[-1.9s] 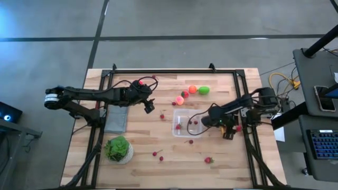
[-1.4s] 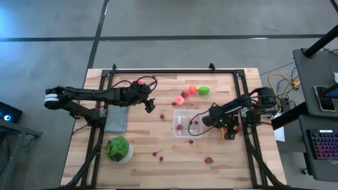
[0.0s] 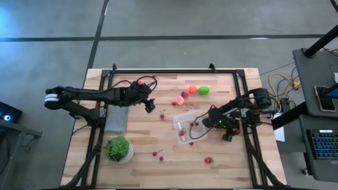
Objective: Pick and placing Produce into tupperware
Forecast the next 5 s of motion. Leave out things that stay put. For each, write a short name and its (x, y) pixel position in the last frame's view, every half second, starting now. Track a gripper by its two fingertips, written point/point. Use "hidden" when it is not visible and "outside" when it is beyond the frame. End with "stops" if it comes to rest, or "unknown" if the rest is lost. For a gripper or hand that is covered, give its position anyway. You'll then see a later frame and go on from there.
large strawberry: (236, 131) (233, 131) (229, 131) (227, 132) (226, 132) (225, 133) (224, 133) (223, 134) (221, 134) (210, 132) (197, 126)
robot's right gripper: (237, 135)/(239, 130) (215, 134)/(217, 130) (226, 133)/(230, 127) (224, 135)/(230, 128) (230, 135)/(235, 128) (225, 137)/(229, 131) (224, 137)/(228, 132) (222, 137)/(225, 132) (221, 136)/(223, 133) (208, 135)/(211, 131) (198, 130)/(200, 126)

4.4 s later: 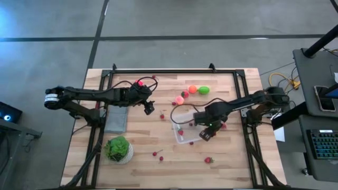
large strawberry: (212, 132) (198, 126) (191, 128) (190, 131) (189, 134) stops
robot's left gripper: (150, 93)/(154, 100) (150, 93)/(155, 100) (147, 96)/(151, 103) (142, 92)/(148, 97) (136, 77)/(140, 84) (135, 80)/(136, 88) (137, 81)/(139, 88) (137, 84)/(137, 91) (138, 79)/(138, 86) (138, 79)/(138, 86) (138, 82)/(138, 88)
robot's right gripper: (211, 136)/(214, 132) (200, 130)/(202, 126) (192, 127)/(195, 120) (194, 113)/(200, 105) (197, 104)/(204, 97) stops

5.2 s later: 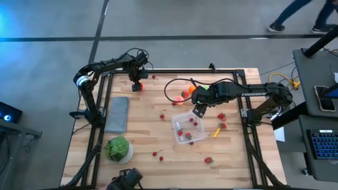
red apple: (139, 87) (140, 87) (140, 87) (140, 86) (140, 85) (140, 85) (151, 91) (170, 103) (181, 116) (186, 120) (188, 119)
robot's left gripper: (138, 82)/(138, 88) (138, 81)/(139, 87) (135, 84)/(138, 91) (137, 83)/(141, 90) (139, 84)/(143, 91) (140, 85)/(143, 91) (151, 91)/(153, 96) (173, 101)/(172, 109) (186, 117)/(185, 124) (185, 119)/(188, 126) (187, 118)/(190, 124)
robot's right gripper: (199, 106)/(204, 98) (199, 105)/(204, 97) (199, 105)/(204, 97) (199, 104)/(205, 96) (199, 103)/(205, 96) (199, 103)/(205, 96) (199, 99)/(206, 92) (214, 81)/(223, 77) (225, 82)/(233, 77) (223, 89)/(231, 83) (223, 89)/(230, 82)

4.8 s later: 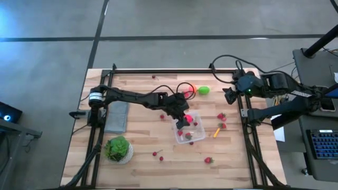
red apple: (187, 119) (188, 119) (193, 127) (195, 131) stops
robot's left gripper: (187, 117)/(190, 124) (187, 117)/(191, 123) (185, 117)/(190, 125) (180, 117)/(184, 125) (170, 113)/(174, 122) (162, 110)/(166, 119) (161, 109)/(165, 118) (161, 108)/(166, 117) stops
robot's right gripper: (223, 89)/(230, 83) (223, 89)/(230, 82) (223, 89)/(230, 83) (225, 109)/(232, 104) (222, 115)/(229, 109) (218, 120)/(223, 114) (221, 121)/(226, 115) (219, 120)/(223, 115) (219, 118)/(221, 115) (217, 116)/(219, 114) (216, 108)/(219, 107)

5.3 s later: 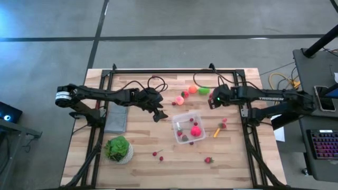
large strawberry: (212, 97) (212, 96) (212, 95) (212, 94) (212, 95) (212, 95) (210, 98) (201, 111) (192, 123) (188, 129) (187, 130)
robot's left gripper: (163, 107)/(168, 116) (163, 107)/(168, 116) (161, 106)/(166, 114) (161, 105)/(166, 113) (161, 105)/(166, 113) (161, 105)/(166, 112) (161, 104)/(166, 112) (161, 105)/(166, 113) (161, 107)/(166, 116) (160, 107)/(163, 117) (160, 108)/(160, 119)
robot's right gripper: (215, 101)/(221, 100) (210, 95)/(218, 92) (210, 98)/(216, 94) (208, 96)/(214, 93) (209, 95)/(213, 93) (210, 97)/(214, 95) (210, 99)/(214, 97) (202, 107)/(205, 105) (193, 120)/(196, 116) (189, 103)/(195, 97) (203, 86)/(211, 81)

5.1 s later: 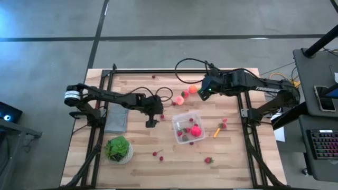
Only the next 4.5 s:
robot's left gripper: (160, 110)/(159, 121) (164, 111)/(162, 121) (163, 113)/(162, 120) (163, 113)/(162, 118) (163, 114)/(162, 119) (162, 115)/(162, 119) (162, 115)/(162, 119) (162, 115)/(162, 118) (163, 115)/(163, 118) (170, 110)/(170, 112)
robot's right gripper: (204, 86)/(212, 80) (207, 88)/(215, 82) (207, 89)/(216, 83) (207, 89)/(216, 83) (207, 89)/(215, 83) (207, 89)/(215, 83) (207, 89)/(215, 84) (207, 89)/(215, 84) (207, 89)/(215, 84) (212, 85)/(221, 80)

